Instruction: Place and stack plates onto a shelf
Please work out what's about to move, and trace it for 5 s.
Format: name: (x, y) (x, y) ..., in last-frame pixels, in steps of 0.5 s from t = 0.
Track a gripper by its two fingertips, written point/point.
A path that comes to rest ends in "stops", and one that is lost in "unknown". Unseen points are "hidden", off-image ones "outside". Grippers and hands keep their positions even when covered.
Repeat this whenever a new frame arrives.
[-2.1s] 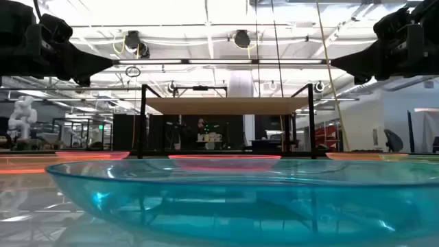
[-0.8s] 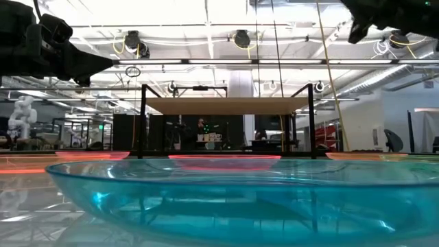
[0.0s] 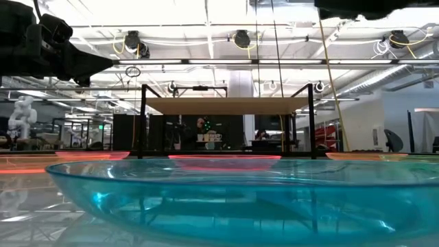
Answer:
teal translucent plate: (264, 197) (264, 197) (264, 197) (264, 198) (260, 200) (232, 191) (196, 182) (175, 183) (151, 187) (151, 187) (143, 186)
robot's right gripper: outside (359, 61)/(314, 61) (385, 99)/(323, 69) outside/(363, 58) (430, 169)/(340, 117) (389, 166)/(340, 133) (361, 162)/(344, 149) (358, 195)/(357, 195) (332, 106)/(332, 106) (341, 135)/(301, 105) (321, 189)/(280, 150)

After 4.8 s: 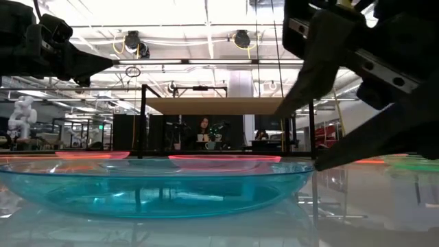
teal translucent plate: (151, 187) (132, 186) (132, 186) (132, 186) (132, 186) (152, 179) (167, 92) (200, 17) (237, 35) (259, 90) (259, 94)
robot's right gripper: (319, 155)/(281, 120) (340, 188)/(292, 147) (354, 167)/(302, 138) (328, 160)/(280, 133) (292, 162)/(257, 141) (278, 154)/(271, 150) (278, 108)/(277, 108) outside (260, 27)/(260, 27) (263, 88)/(263, 88) (264, 96)/(264, 95)

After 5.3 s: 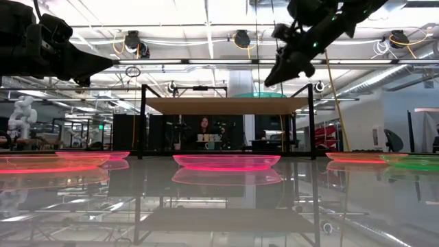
robot's left gripper: (113, 65)/(112, 64) (113, 65)/(112, 64) (113, 62)/(113, 61) (112, 39)/(111, 37) (121, 59)/(121, 58) (121, 62)/(120, 61) outside outside outside outside outside
robot's right gripper: (267, 81)/(266, 79) (289, 7)/(284, 12) outside outside outside outside outside/(301, 2) outside outside outside outside

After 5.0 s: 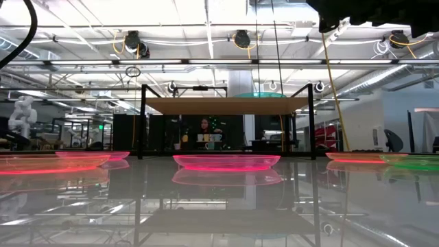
lime green translucent plate: hidden hidden hidden (192, 22) (228, 49) (257, 74) (257, 86) (257, 95) stops
robot's left gripper: outside outside outside (180, 36)/(180, 36) (229, 63)/(229, 63) (239, 77)/(240, 75) (235, 50)/(237, 46) outside outside (180, 16)/(181, 11) (177, 21)/(179, 17)
robot's right gripper: outside outside outside outside outside outside outside (303, 43)/(301, 44) (319, 64)/(317, 66) (348, 114)/(347, 114) (351, 138)/(351, 135)

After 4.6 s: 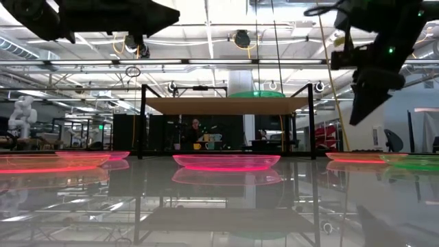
teal translucent plate: (257, 97) (257, 97) (257, 97) (257, 97) (257, 97) (257, 97) (257, 97) (257, 97) (260, 97) (265, 97) (269, 97)
lime green translucent plate: (257, 95) (257, 95) (257, 95) (257, 95) (257, 95) (257, 95) (257, 95) (257, 95) (259, 95) (264, 95) (269, 95)
orange translucent plate: (366, 157) (366, 157) (366, 156) (367, 152) (368, 148) (347, 133) (312, 110) (276, 87) (264, 81) (267, 86) (270, 92)
robot's right gripper: (351, 121)/(351, 120) (351, 141)/(352, 138) (357, 151)/(358, 147) (365, 160)/(365, 156) (361, 147)/(361, 147) (340, 115)/(340, 115) (311, 69)/(311, 69) (269, 58)/(269, 58) (249, 82)/(249, 82) (262, 93)/(262, 93) (264, 84)/(264, 84)

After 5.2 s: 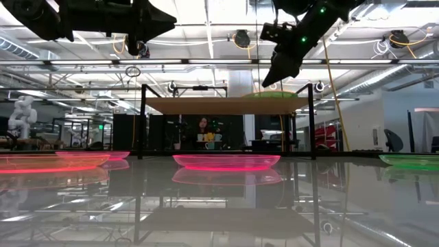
pink translucent plate: (226, 162) (226, 162) (226, 162) (227, 154) (228, 140) (230, 126) (244, 160) (243, 162) (243, 158) (244, 121) (264, 56)
robot's left gripper: (176, 25)/(178, 20) (186, 31)/(187, 26) (196, 35)/(195, 32) (209, 68)/(204, 67) (217, 122)/(205, 132) (210, 150)/(196, 169) (217, 137)/(203, 155) (209, 156)/(195, 174) (208, 167)/(206, 170) (221, 111)/(221, 112) (256, 61)/(256, 61)
robot's right gripper: (265, 84)/(266, 82) (267, 52)/(269, 51) (292, 38)/(292, 40) (304, 22)/(303, 26) (309, 8)/(305, 16) outside/(308, 4) outside/(308, 4) outside/(308, 6) outside/(308, 4) outside outside

